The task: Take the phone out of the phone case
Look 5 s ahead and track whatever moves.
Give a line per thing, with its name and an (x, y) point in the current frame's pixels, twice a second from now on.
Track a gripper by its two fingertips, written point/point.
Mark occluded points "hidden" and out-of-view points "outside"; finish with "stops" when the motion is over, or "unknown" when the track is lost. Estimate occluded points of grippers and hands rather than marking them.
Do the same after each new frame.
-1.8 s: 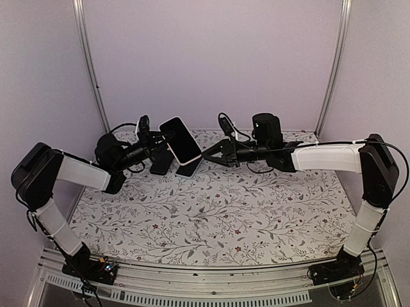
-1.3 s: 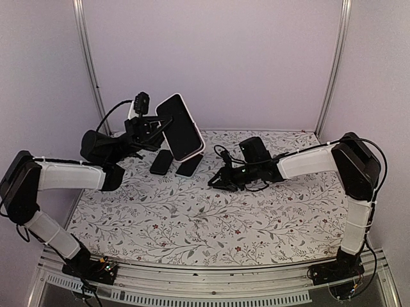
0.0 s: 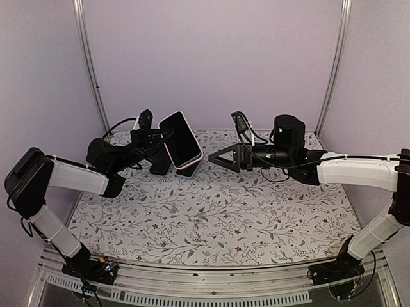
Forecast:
phone with purple back: (181, 140) (180, 139) (180, 138) (179, 137) (182, 140) (185, 145) (194, 151) (189, 150) (188, 153) hidden hidden
pink phone case: (181, 141) (181, 140) (180, 139) (180, 138) (183, 142) (186, 147) (195, 153) (191, 152) (190, 155) hidden hidden
robot's left gripper: (175, 133)/(173, 132) (174, 132)/(173, 130) (174, 132)/(173, 130) (175, 132)/(174, 131) (177, 135)/(176, 134) (182, 146)/(178, 141) (173, 152)/(178, 143) (174, 161)/(191, 162) (176, 160)/(195, 165) (181, 164)/(199, 171) (182, 165)/(198, 173)
robot's right gripper: (209, 160)/(213, 157) (200, 157)/(204, 154) (198, 157)/(204, 157) (195, 152)/(200, 156) (190, 151)/(193, 155) (191, 154)/(192, 155) (199, 160)/(200, 161) (193, 158)/(195, 159) (192, 161)/(193, 162) stops

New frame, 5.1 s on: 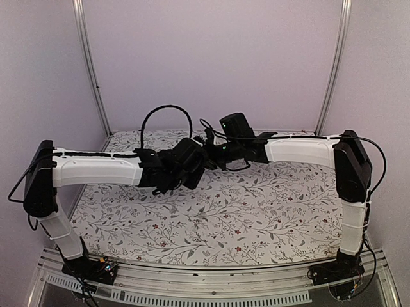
robot's left gripper: (182, 165)/(198, 173) (186, 164)/(197, 170) (189, 165)/(199, 170) (187, 167)/(197, 172) (184, 167)/(193, 172) (182, 161)/(186, 163) (183, 154)/(188, 155) (175, 158)/(191, 165) (181, 157)/(197, 166) (185, 157)/(200, 166) (188, 156)/(200, 164)
robot's right gripper: (190, 162)/(192, 163) (191, 161)/(193, 162) (192, 161)/(194, 163) (193, 162)/(195, 164) (192, 161)/(194, 162) (194, 159)/(196, 160) (198, 162)/(200, 163) (198, 162)/(200, 164) (198, 161)/(200, 162) stops

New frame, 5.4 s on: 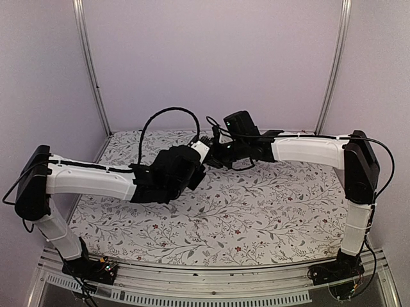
phone with purple back: (195, 151) hidden hidden (183, 145) (149, 155) hidden hidden hidden (130, 184) stops
pink phone case: hidden hidden (198, 159) (208, 158) (255, 158) (259, 166) (262, 171) stops
robot's left gripper: (191, 158)/(200, 164) (192, 159)/(194, 160) (185, 155)/(186, 156) (175, 151)/(177, 151) (145, 159)/(147, 160) (122, 167)/(123, 167) (124, 169)/(125, 169) (127, 175)/(128, 175) (131, 185)/(132, 186) (134, 194)/(137, 197) (142, 195)/(148, 200)
robot's right gripper: (197, 160)/(199, 161) (197, 159)/(199, 161) (200, 166)/(202, 167) (213, 164)/(215, 165) (256, 162)/(258, 164) (261, 165)/(265, 168) (267, 167)/(275, 173) (266, 164)/(280, 173) (267, 161)/(281, 170) (266, 161)/(281, 170) (263, 163)/(278, 172)

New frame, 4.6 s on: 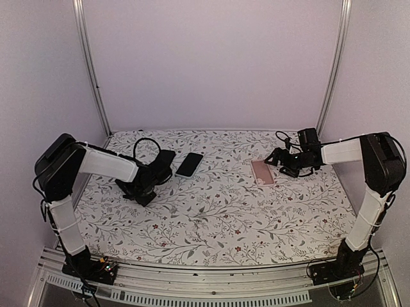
black phone in light blue case: (190, 164) (190, 164) (190, 164) (190, 164) (190, 164) (190, 164) (190, 167) (190, 175) (191, 176) (193, 176) (195, 174)
robot's left gripper: (136, 194)/(140, 198) (143, 194)/(152, 200) (148, 178)/(166, 184) (161, 169)/(183, 172) (174, 167)/(195, 172) (178, 169)/(197, 174) (180, 170)/(195, 174) (178, 182)/(193, 186) (177, 185)/(193, 188) (179, 183)/(194, 187) (183, 183)/(198, 187)
robot's right gripper: (266, 161)/(281, 170) (261, 164)/(277, 172) (234, 155)/(253, 160) (228, 157)/(248, 163) (230, 149)/(251, 154) (231, 149)/(252, 154) (229, 150)/(250, 155) (227, 154)/(246, 161) (219, 157)/(236, 167) (210, 161)/(225, 172) (197, 166)/(210, 176)

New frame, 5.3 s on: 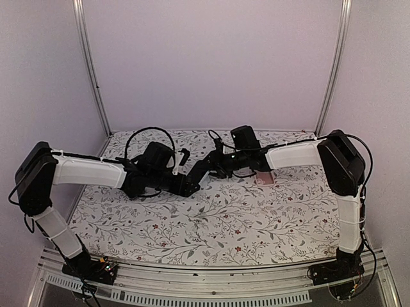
black phone in light blue case: (195, 174) (195, 171) (192, 171) (189, 171) (188, 169) (188, 167) (185, 159) (181, 150) (179, 144) stops
robot's left gripper: (184, 184)/(199, 188) (181, 177)/(200, 182) (175, 175)/(187, 174) (177, 173)/(183, 169) (182, 172)/(183, 169) (184, 168)/(184, 168) (184, 166)/(184, 165) (178, 153)/(178, 152) (174, 144)/(174, 143) stops
robot's right gripper: (198, 166)/(204, 172) (198, 165)/(200, 167) (196, 166)/(198, 168) (192, 160)/(193, 162) (191, 159)/(192, 160) (191, 157)/(191, 158) (190, 148)/(193, 154) (195, 145)/(201, 153) (190, 151)/(197, 157) (192, 153)/(196, 157) (194, 155)/(197, 159)

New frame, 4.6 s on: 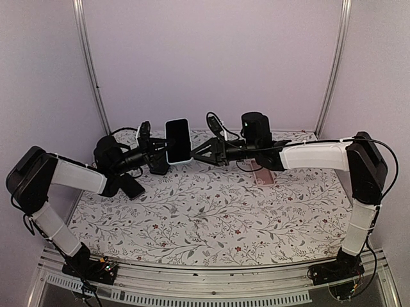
black phone in light blue case: (178, 141) (179, 141) (179, 141) (179, 141) (180, 143) (179, 142) (179, 141) (179, 140) (178, 138) (177, 131) (176, 123)
robot's left gripper: (174, 143)/(174, 142) (174, 143)/(174, 141) (175, 143)/(174, 141) (176, 143)/(175, 142) (177, 145)/(177, 144) (177, 144)/(176, 143) (177, 143)/(177, 142) (176, 142)/(176, 141) (176, 140)/(176, 139) (175, 131)/(175, 130) (173, 119)/(171, 118)
robot's right gripper: (192, 154)/(196, 157) (194, 156)/(198, 159) (194, 156)/(198, 159) (194, 157)/(198, 161) (196, 160)/(201, 163) (196, 159)/(202, 162) (196, 159)/(202, 162) (196, 157)/(202, 161) (197, 157)/(202, 160) (199, 153)/(205, 156) (212, 175)/(220, 178)

